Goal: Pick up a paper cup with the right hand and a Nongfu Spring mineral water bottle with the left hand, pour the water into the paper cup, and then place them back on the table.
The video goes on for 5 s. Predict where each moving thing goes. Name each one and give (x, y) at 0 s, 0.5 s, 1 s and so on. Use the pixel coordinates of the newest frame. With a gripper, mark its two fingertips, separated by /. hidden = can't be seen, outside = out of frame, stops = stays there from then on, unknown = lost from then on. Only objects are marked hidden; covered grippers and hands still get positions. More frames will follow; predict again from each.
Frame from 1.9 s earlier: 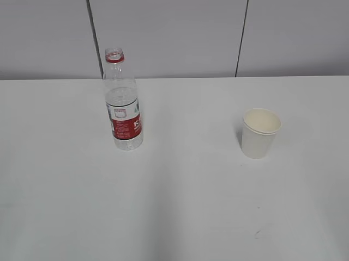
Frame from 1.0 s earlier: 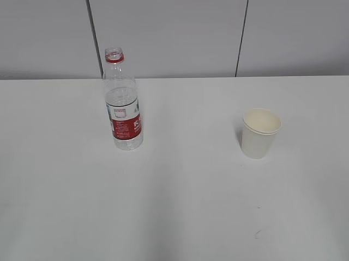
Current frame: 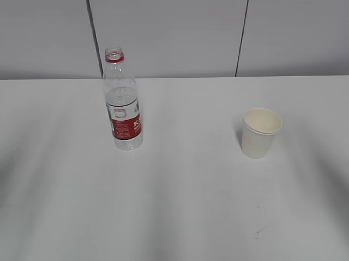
white paper cup: (260, 133) (260, 133) (260, 133) (260, 133) (260, 133) (260, 133) (260, 133) (260, 132) (258, 132) (253, 134) (252, 134)
robot's left gripper: outside outside/(5, 85) (11, 89)/(34, 95) (12, 90)/(36, 96) (13, 90)/(37, 97) (14, 86)/(37, 92) (14, 85)/(38, 92) (15, 85)/(39, 92) (30, 101)/(52, 109) (68, 122)/(94, 131) (104, 107)/(127, 117)
robot's right gripper: outside outside (323, 125)/(347, 122) (285, 163)/(305, 158) (278, 164)/(298, 158) (263, 151)/(293, 142) (245, 144)/(271, 138) (242, 137)/(263, 132) (241, 138)/(260, 133) (236, 140)/(255, 134) (236, 140)/(255, 134)

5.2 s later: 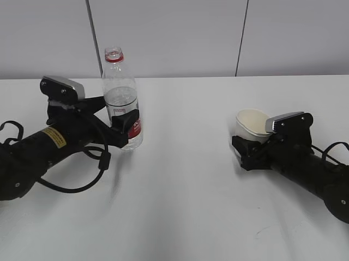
clear water bottle with red label: (123, 102) (121, 101) (121, 100) (119, 94) (118, 91) (116, 94) (117, 96) (120, 94) (120, 89) (120, 85) (119, 85)
white paper cup: (252, 134) (251, 135) (235, 145) (206, 148) (183, 146) (179, 142) stops
robot's left gripper: (110, 104)/(132, 114) (122, 100)/(140, 106) (126, 101)/(138, 106) (122, 95)/(135, 102) (118, 87)/(130, 100) (118, 87)/(126, 102) (124, 86)/(129, 103) (125, 80)/(128, 97) (124, 74)/(127, 92) (125, 67)/(127, 84) (124, 66)/(126, 84)
robot's right gripper: (236, 141)/(254, 134) (235, 141)/(254, 135) (219, 152)/(235, 142) (194, 158)/(206, 144) (167, 157)/(178, 143) (165, 155)/(175, 140) stops

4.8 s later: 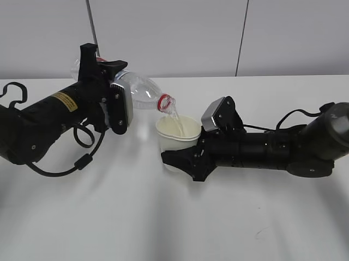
clear water bottle with red label: (120, 85) (119, 84) (119, 84) (119, 84) (118, 83) (118, 82) (118, 81) (118, 81) (116, 80) (112, 79) (108, 75)
robot's left gripper: (125, 67)/(127, 84) (123, 66)/(125, 83) (123, 66)/(125, 83) (123, 66)/(125, 83) (123, 65)/(125, 82) (123, 65)/(125, 82) (122, 64)/(124, 81) (122, 63)/(124, 80) (119, 62)/(121, 80) (117, 62)/(122, 80) (105, 63)/(118, 76)

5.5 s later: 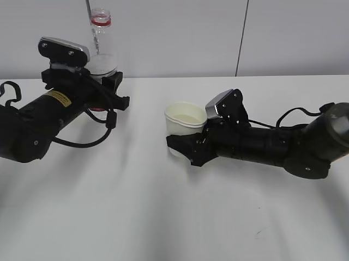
white paper cup: (185, 129) (203, 115) (216, 115) (229, 115) (230, 114) (231, 114) (235, 117) (239, 119) (241, 120) stops
robot's left gripper: (103, 70)/(119, 75) (103, 71)/(119, 74) (103, 71)/(119, 74) (105, 77)/(120, 80) stops
robot's right gripper: (170, 139)/(183, 127) (189, 121)/(206, 113) (212, 108)/(232, 103) (218, 119)/(237, 114) (217, 119)/(237, 114) (216, 119)/(238, 114) (221, 124)/(243, 118) (226, 127)/(249, 122) (228, 129)/(250, 124) (227, 127)/(251, 121) (230, 136)/(256, 131)

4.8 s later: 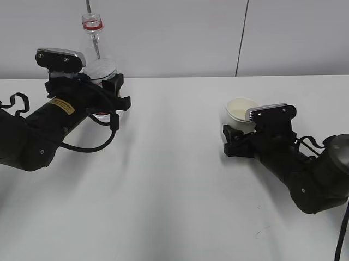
clear water bottle with red label: (100, 71) (100, 72) (94, 83) (93, 95) stops
robot's left gripper: (104, 74)/(120, 77) (104, 74)/(120, 77) (96, 87)/(112, 88) (95, 96)/(112, 97) (92, 93)/(116, 95) (82, 86)/(108, 88) (67, 93)/(94, 96) (61, 136)/(88, 139) (42, 178)/(72, 182) outside/(29, 210) outside
robot's right gripper: (227, 129)/(252, 124) (235, 149)/(260, 144) (246, 139)/(272, 134) (253, 130)/(281, 125) (255, 136)/(283, 130) (263, 136)/(293, 130) (270, 132)/(301, 125) (276, 155)/(308, 148) (292, 173)/(326, 167) (320, 193)/outside (340, 180)/outside

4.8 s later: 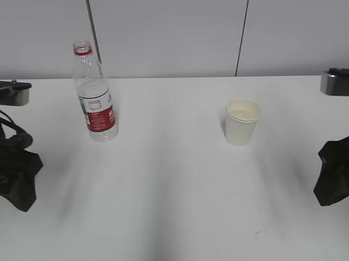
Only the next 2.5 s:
robot's left gripper: outside/(20, 203) outside outside stops
robot's right gripper: (322, 193)/outside outside outside outside outside outside

